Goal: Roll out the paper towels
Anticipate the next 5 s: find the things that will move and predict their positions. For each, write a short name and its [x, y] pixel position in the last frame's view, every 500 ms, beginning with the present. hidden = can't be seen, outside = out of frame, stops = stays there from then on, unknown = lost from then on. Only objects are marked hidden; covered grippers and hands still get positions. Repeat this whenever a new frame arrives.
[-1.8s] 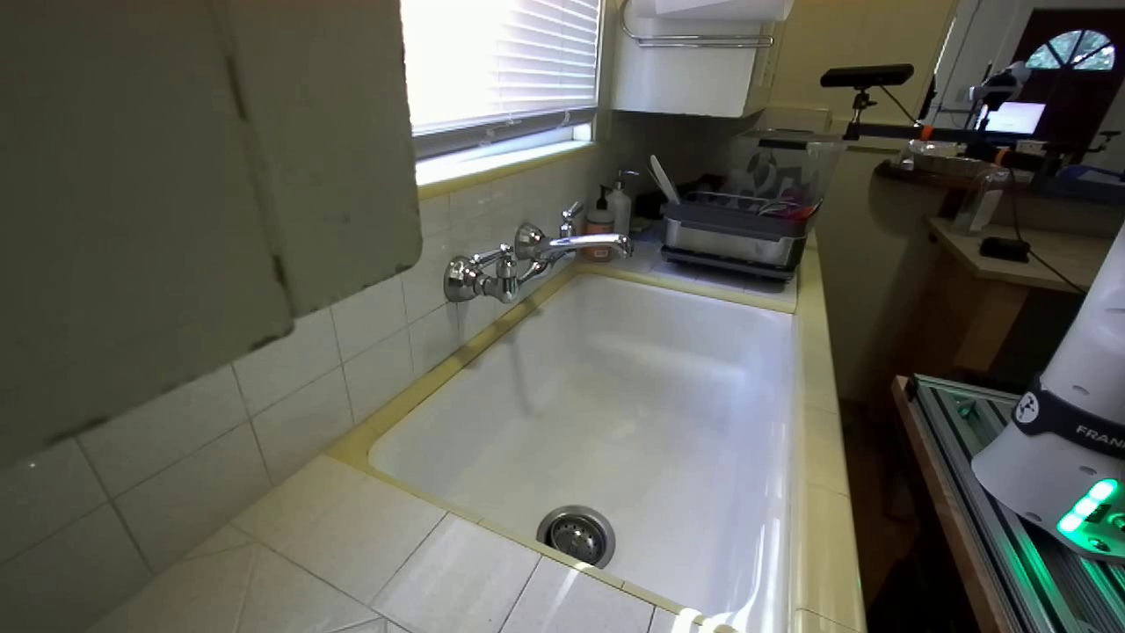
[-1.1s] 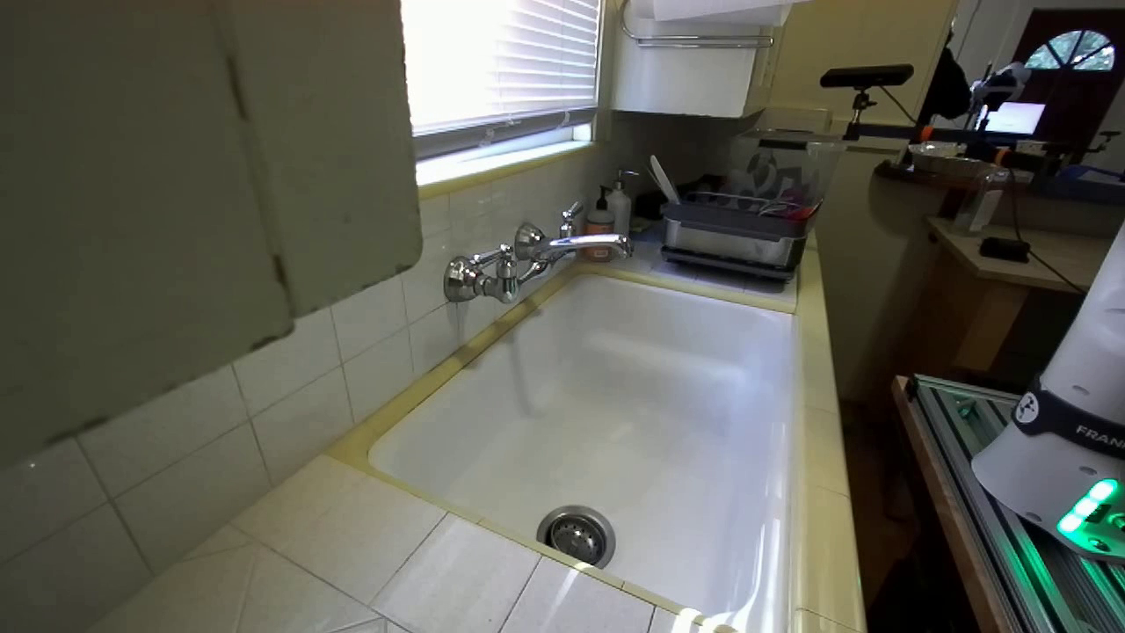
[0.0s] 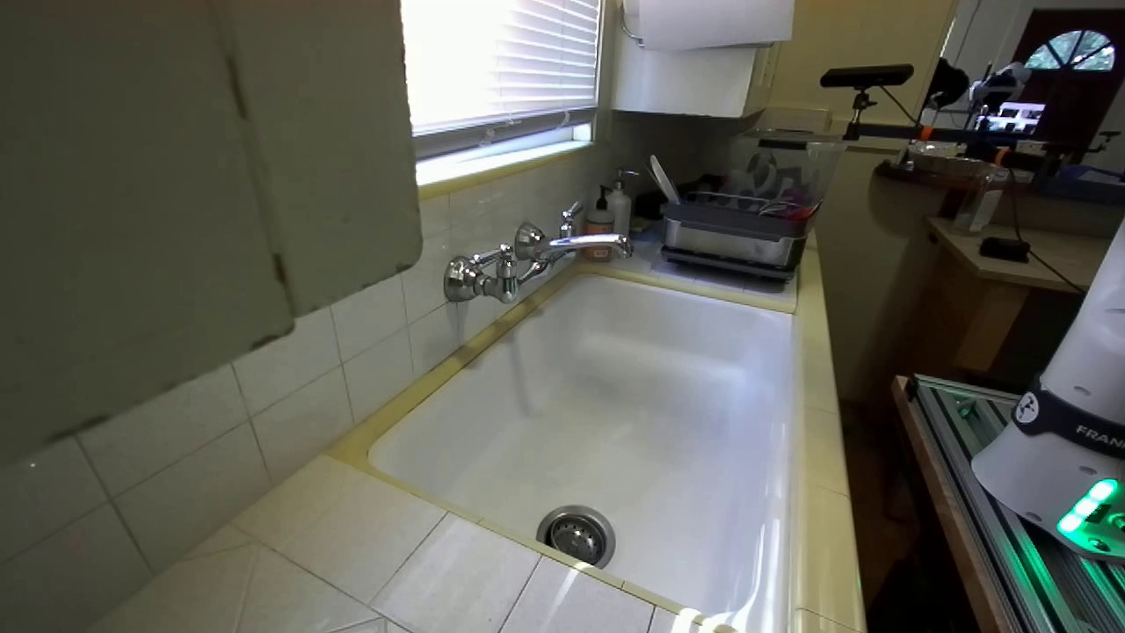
white paper towel: [712, 23] [712, 32] [712, 32] [712, 32] [712, 32] [712, 32] [708, 39] [704, 48] stops

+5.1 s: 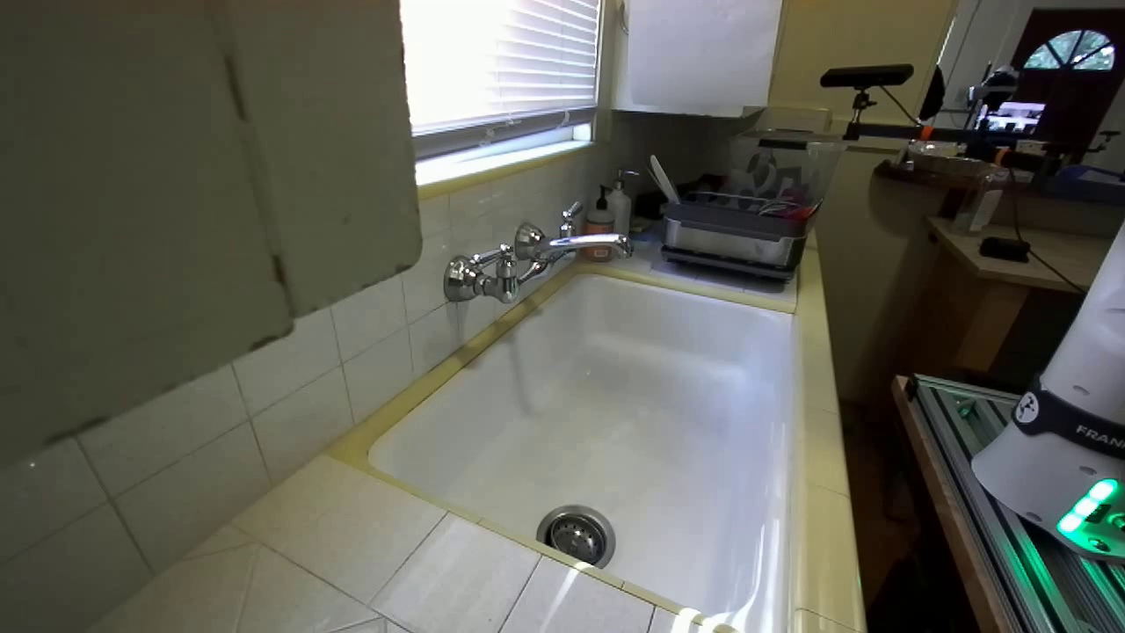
white paper towel: [703, 51] [702, 53] [699, 60] [696, 66] [693, 71] [691, 79] stops

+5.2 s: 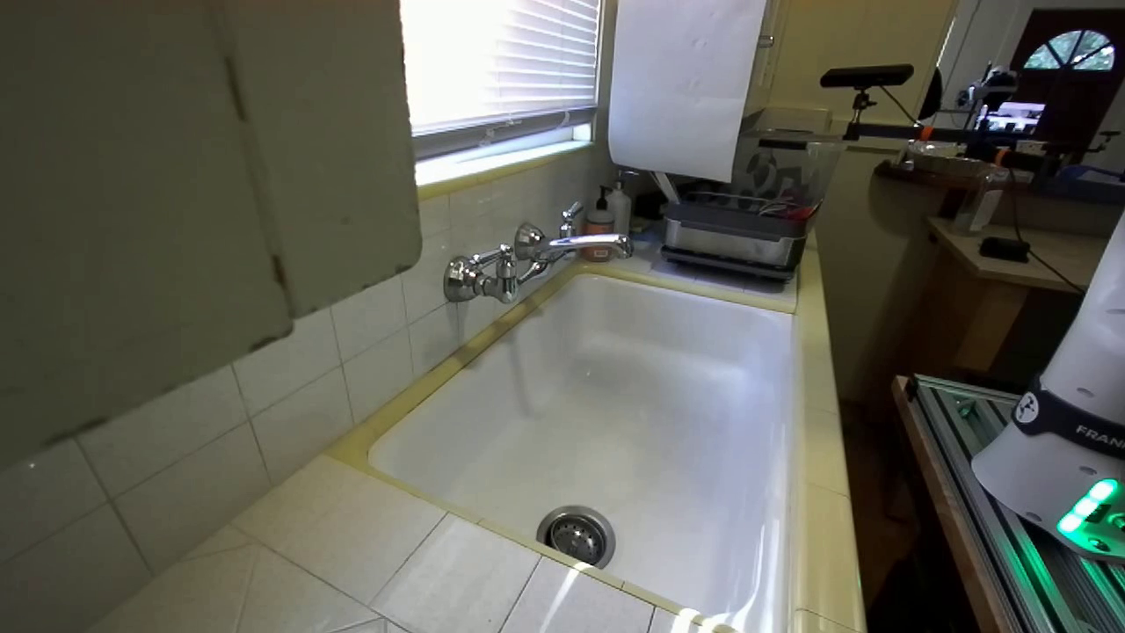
white paper towel: [686, 86] [684, 90] [682, 93] [680, 103] stops

